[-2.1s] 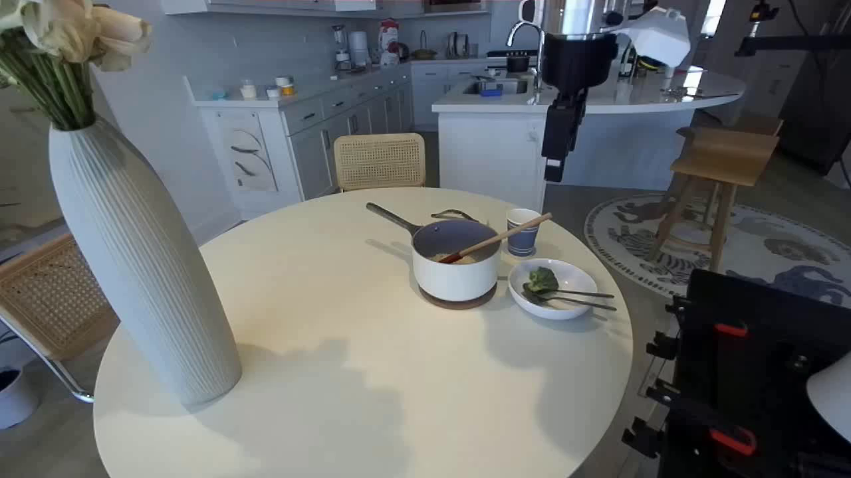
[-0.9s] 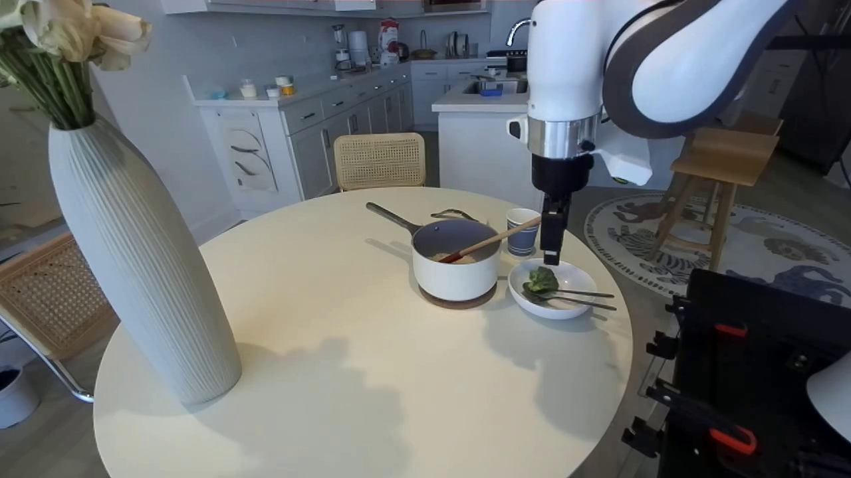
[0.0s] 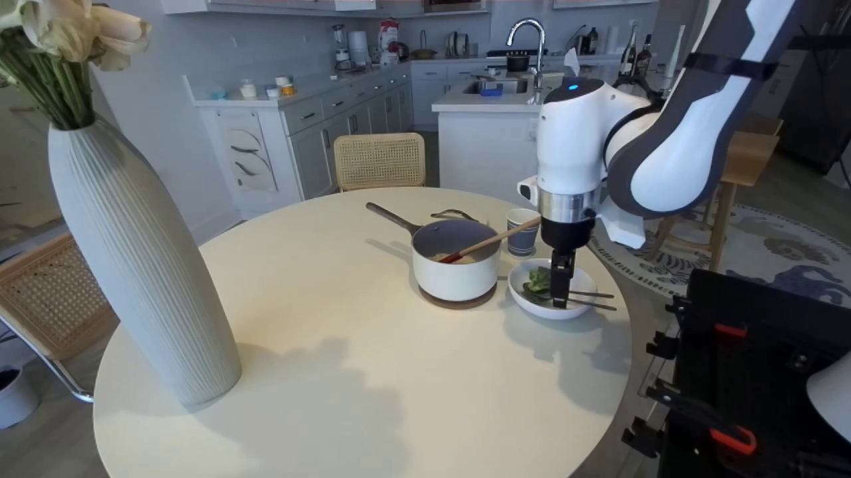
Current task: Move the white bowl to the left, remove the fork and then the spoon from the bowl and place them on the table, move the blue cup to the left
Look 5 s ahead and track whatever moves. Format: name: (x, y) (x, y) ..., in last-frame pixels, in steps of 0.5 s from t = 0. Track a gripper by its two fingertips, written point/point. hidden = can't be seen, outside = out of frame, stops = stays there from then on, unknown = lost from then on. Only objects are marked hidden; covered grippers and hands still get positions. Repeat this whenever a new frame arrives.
white bowl: (552, 288) (552, 288) (552, 288) (552, 288) (554, 289) (553, 290) (539, 303) (519, 322) (500, 341) (489, 355) (488, 356)
metal fork: (569, 300) (569, 300) (569, 300) (569, 300) (571, 301) (569, 302) (556, 315) (538, 333) (520, 351) (510, 365) (509, 368)
metal spoon: (564, 291) (564, 291) (564, 291) (564, 291) (566, 293) (565, 294) (552, 307) (534, 325) (516, 343) (506, 355) (505, 357)
green broccoli floret: (541, 280) (541, 280) (541, 280) (541, 280) (544, 281) (543, 282) (530, 295) (510, 312) (491, 330) (479, 340) (477, 341)
gripper: (563, 271)/(559, 304) (558, 279)/(552, 311) (554, 283)/(546, 316) (553, 299)/(547, 323) (546, 311)/(545, 315) (543, 311)/(542, 314) (532, 320)/(532, 324) (511, 342)/(510, 346) (492, 372)/(491, 376) (483, 391)/(483, 396) (483, 395)/(482, 400)

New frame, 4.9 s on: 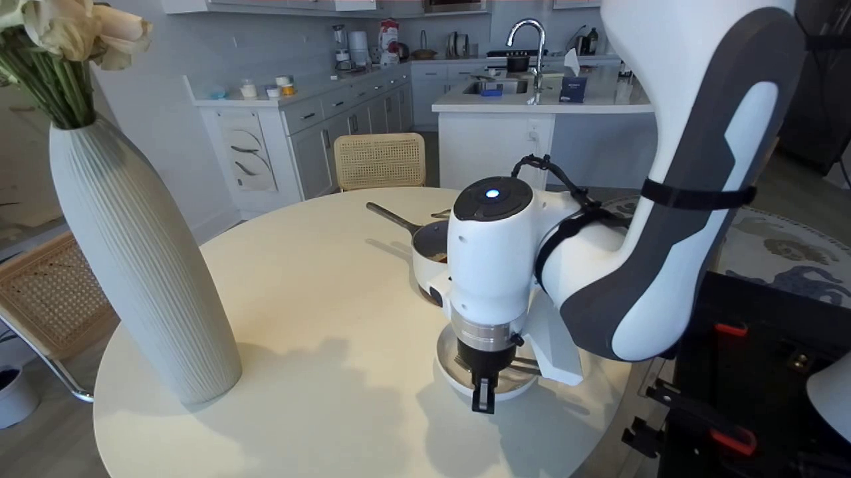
gripper: (483, 395)/(482, 400) (486, 397)/(485, 417) (484, 376)/(479, 426) (479, 332)/(471, 383) (501, 288)/(487, 336) (538, 252)/(518, 294) (541, 247)/(521, 288) (535, 257)/(514, 297) (507, 288)/(486, 323) (507, 318)/(488, 354) (519, 334)/(504, 369)

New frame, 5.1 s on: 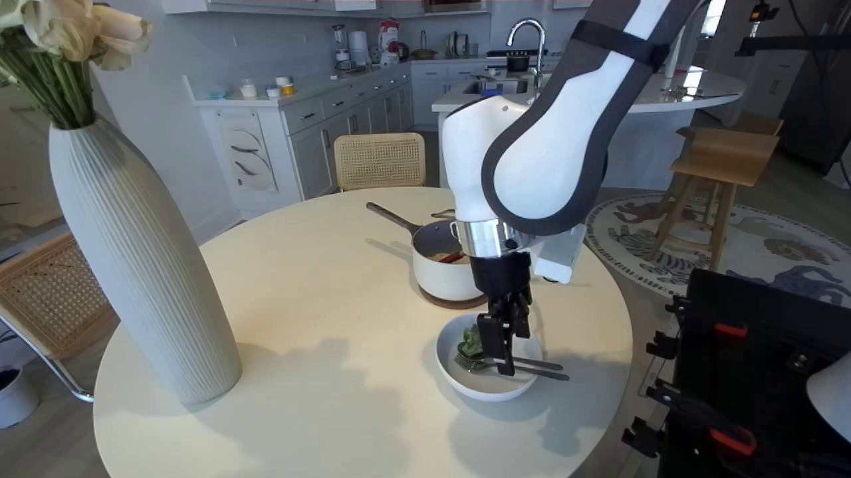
gripper: (521, 336)/(506, 370) (521, 347)/(508, 378) (520, 357)/(506, 388) (521, 358)/(505, 392) (520, 360)/(504, 393) (516, 359)/(499, 392) (510, 361)/(491, 393) (504, 362)/(486, 393) (502, 363)/(481, 396) (497, 355)/(473, 387) (484, 336)/(457, 364)

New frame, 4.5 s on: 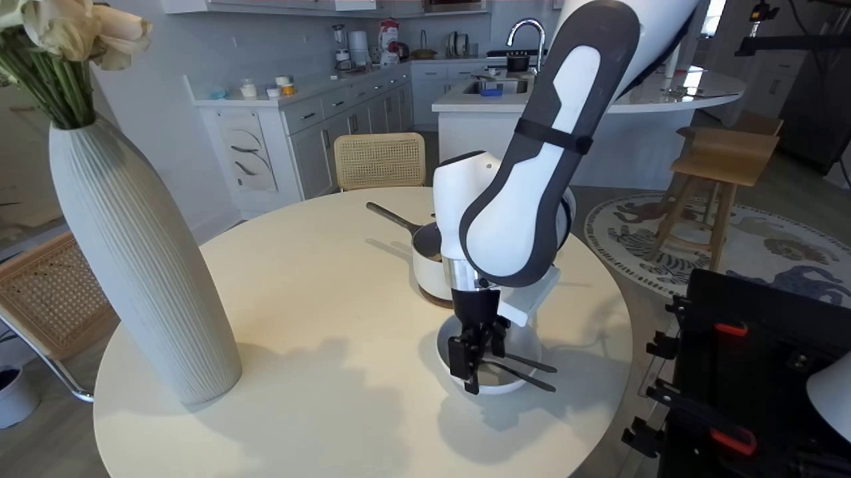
gripper: (497, 356)/(474, 388) (485, 337)/(458, 366) (486, 323)/(467, 342) (505, 331)/(488, 349) (511, 351)/(495, 369) (513, 359)/(497, 378) (513, 361)/(497, 380) (509, 365)/(495, 380) (502, 372)/(499, 376) (499, 370)/(495, 374) (492, 360)/(489, 364)

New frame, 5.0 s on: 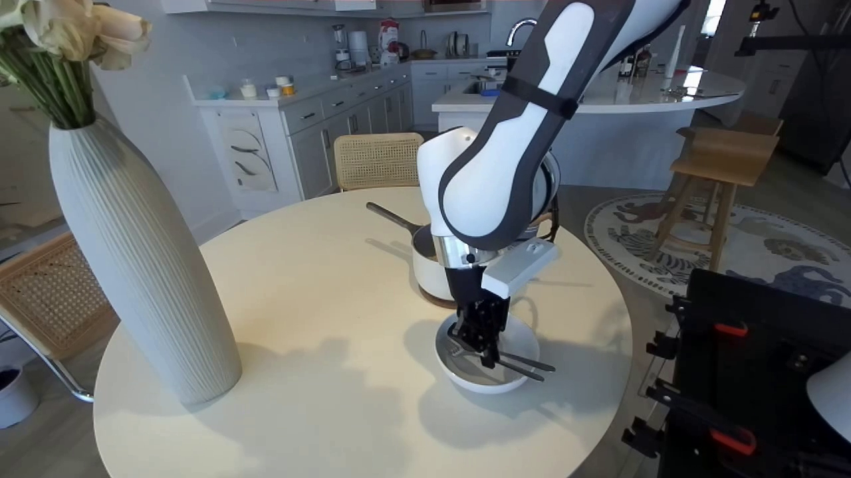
metal fork: (492, 360) (482, 343) (476, 326) (503, 309) (553, 311) (577, 301) (568, 286) (553, 297) (552, 309) (552, 322) (554, 327)
gripper: (492, 360)/(489, 364) (482, 351)/(479, 354) (479, 327)/(475, 330) (503, 309)/(500, 312) (561, 315)/(557, 318) (582, 302)/(579, 305) (572, 285)/(568, 287) (555, 298)/(552, 301) (553, 313)/(549, 316) (556, 323)/(552, 326) (559, 328)/(556, 331)

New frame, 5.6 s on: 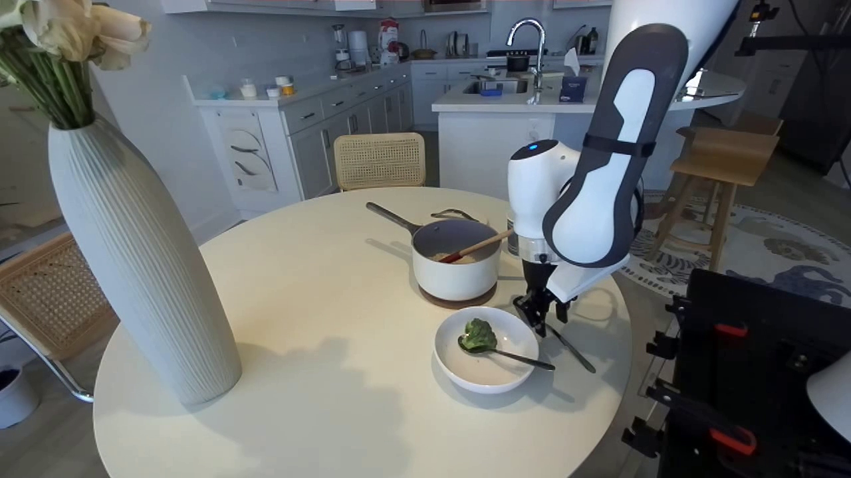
gripper: (560, 319)/(542, 332) (558, 305)/(526, 326) (549, 294)/(516, 316) (532, 289)/(499, 313) (512, 312)/(486, 334) (506, 329)/(499, 336) (526, 331)/(516, 340) (530, 337)/(519, 348) (514, 347)/(503, 360) stops

